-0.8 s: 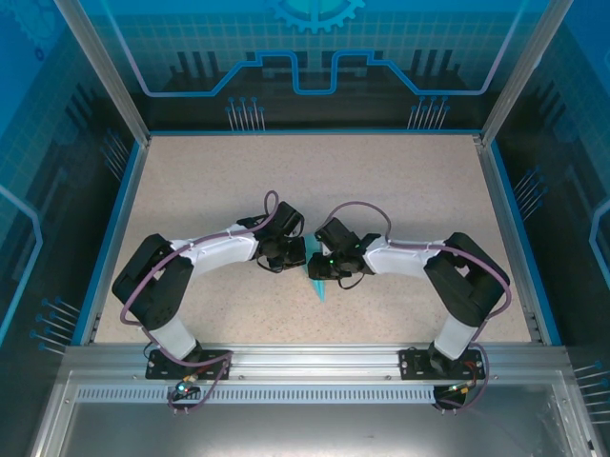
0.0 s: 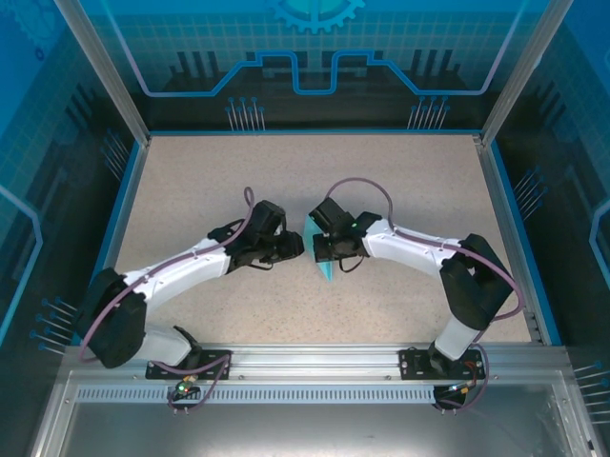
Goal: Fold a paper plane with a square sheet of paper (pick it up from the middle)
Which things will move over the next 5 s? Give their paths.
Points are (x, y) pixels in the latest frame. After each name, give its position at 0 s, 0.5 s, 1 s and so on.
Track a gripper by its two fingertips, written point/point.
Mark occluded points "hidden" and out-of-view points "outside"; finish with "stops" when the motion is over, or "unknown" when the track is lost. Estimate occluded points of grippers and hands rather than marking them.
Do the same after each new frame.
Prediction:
light blue paper plane: (319, 246) (328, 223) (330, 224) (332, 224) (333, 219) stops
robot's left gripper: (289, 250)/(300, 247) (265, 253)/(275, 249) (262, 253)/(273, 249) (262, 254)/(273, 250) (262, 254)/(272, 250) (262, 254)/(273, 250) (262, 254)/(273, 250) (261, 254)/(272, 249) (211, 238)/(243, 227) (170, 237)/(203, 222) (189, 218)/(222, 213)
robot's right gripper: (324, 252)/(324, 252) (332, 229)/(334, 229) (331, 233)/(336, 233) (330, 236)/(337, 235) (335, 230)/(338, 230) (333, 227)/(338, 227) (332, 226)/(339, 226) (333, 209)/(348, 208) (404, 214)/(442, 216) (408, 227)/(442, 228) (394, 220)/(426, 216)

